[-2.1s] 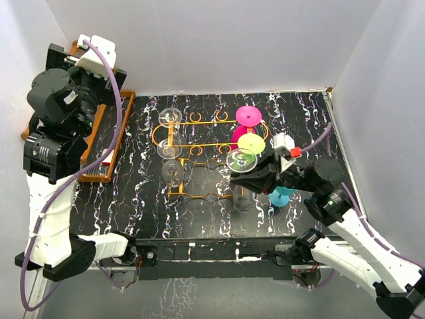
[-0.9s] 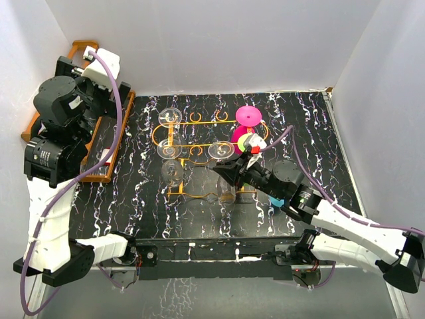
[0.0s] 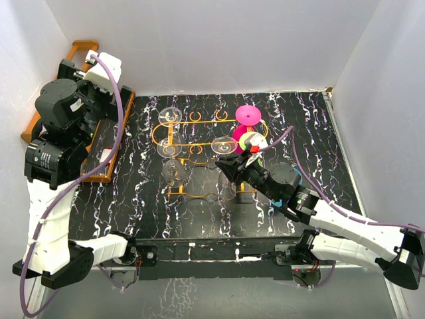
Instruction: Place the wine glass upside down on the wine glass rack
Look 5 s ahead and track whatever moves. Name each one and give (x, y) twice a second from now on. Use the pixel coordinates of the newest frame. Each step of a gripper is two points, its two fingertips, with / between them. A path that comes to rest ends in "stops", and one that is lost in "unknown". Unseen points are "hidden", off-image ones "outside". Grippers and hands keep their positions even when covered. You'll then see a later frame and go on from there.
robot's left gripper: (77, 78)/(115, 93) (78, 81)/(115, 96) (78, 81)/(115, 96) (80, 83)/(117, 99) (85, 87)/(119, 103) (84, 87)/(119, 103) (82, 88)/(118, 105) (85, 95)/(119, 111) (70, 90)/(108, 105) (62, 99)/(103, 112) (65, 103)/(105, 116)
robot's right gripper: (217, 160)/(219, 158) (216, 161)/(219, 158) (217, 160)/(221, 157) (217, 160)/(222, 157) (214, 160)/(222, 154) (216, 171)/(237, 155) (224, 216)/(232, 190) (247, 185)/(267, 167) (274, 173)/(293, 174) (276, 182)/(289, 185) (276, 178)/(289, 181)

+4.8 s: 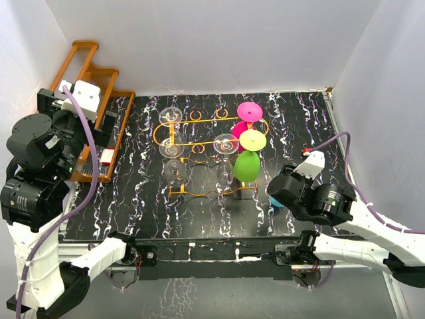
blue plastic wine glass: (285, 185) (285, 185) (285, 185) (286, 183) (303, 149) (318, 79) (305, 35) (298, 29) (292, 39) (280, 43) (281, 43)
robot's left gripper: (66, 101)/(105, 115) (63, 106)/(103, 119) (63, 109)/(104, 122) (68, 111)/(107, 124) (78, 102)/(116, 118) (158, 79)/(176, 97) (189, 45)/(195, 49) (227, 25)/(233, 35) (262, 29)/(269, 42) (263, 24)/(265, 29) (264, 27)/(268, 38)
robot's right gripper: (277, 179)/(289, 183) (282, 168)/(295, 173) (276, 167)/(287, 170) (279, 171)/(281, 172) (297, 149)/(298, 149) (327, 78)/(329, 78) (294, 40)/(296, 40) (303, 47)/(305, 47) (303, 66)/(304, 65) (286, 70)/(287, 69) (300, 69)/(301, 68)

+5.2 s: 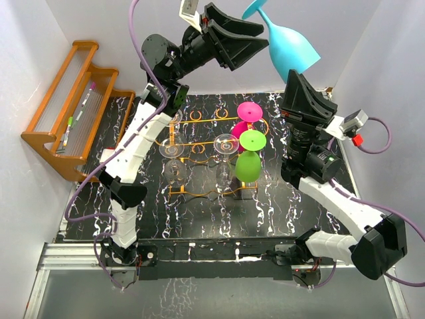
blue plastic wine glass: (286, 42) (278, 43) (287, 37) (282, 37) (268, 34) (265, 32) (259, 33) (250, 40) (225, 73) (201, 106) (192, 169)
robot's left gripper: (264, 28)/(268, 39) (261, 19)/(266, 33) (263, 23)/(270, 33) (262, 13)/(268, 21) (261, 9)/(261, 10) (259, 6)/(259, 7) (255, 5)/(255, 6) (256, 7)/(256, 9) (237, 8)/(238, 10) (204, 73)/(204, 76) (202, 153)/(203, 155)
robot's right gripper: (294, 69)/(296, 68) (287, 68)/(288, 67) (294, 65)/(295, 64) (290, 66)/(291, 65) (273, 68)/(274, 67) (267, 69)/(268, 67) (251, 73)/(251, 71) (244, 80)/(248, 71) (245, 96)/(251, 84) (263, 109)/(270, 95) (282, 109)/(294, 96)

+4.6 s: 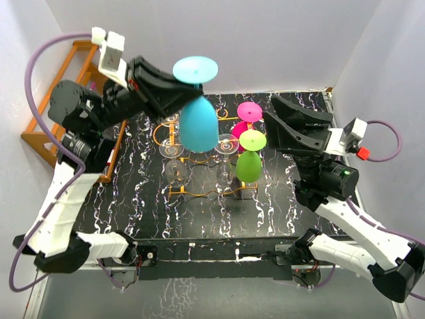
blue plastic wine glass: (198, 110) (192, 174) (188, 185) (191, 181) (193, 175) (195, 170) (195, 167) (196, 166) (197, 165) stops
robot's left gripper: (203, 85)/(203, 88) (201, 156)/(202, 158) (198, 170)/(199, 172) (200, 170)/(201, 173) (199, 165)/(201, 167) (201, 157)/(203, 159) (200, 154)/(202, 156) stops
robot's right gripper: (266, 109)/(274, 95) (282, 109)/(295, 96) (288, 111)/(302, 98) (283, 110)/(298, 97) (283, 109)/(299, 96) (287, 111)/(302, 98) (282, 112)/(297, 99) (275, 113)/(292, 100) (246, 130)/(262, 110) (226, 165)/(230, 139) (226, 178)/(225, 152)

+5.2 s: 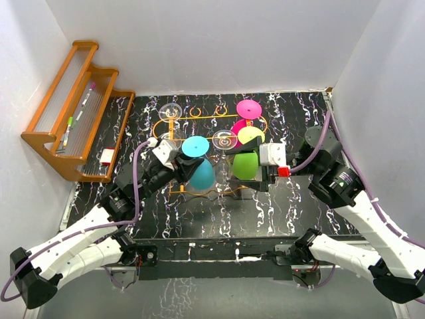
robot's left gripper: (198, 152)/(203, 157) (193, 154)/(198, 159) (195, 149)/(198, 153) (194, 149)/(197, 152) (193, 150)/(196, 153) (191, 162)/(194, 167) (184, 178)/(186, 184) (117, 102)/(139, 115) (112, 94)/(140, 102) (85, 122)/(111, 117) (91, 134)/(117, 127)
robot's right gripper: (226, 180)/(225, 154) (226, 180)/(224, 154) (226, 181)/(225, 155) (226, 182)/(224, 156) (217, 169)/(216, 145) (218, 171)/(217, 145) (221, 175)/(222, 142) (248, 116)/(278, 92) (288, 91)/(324, 94) (291, 126)/(318, 132) (285, 140)/(308, 150)

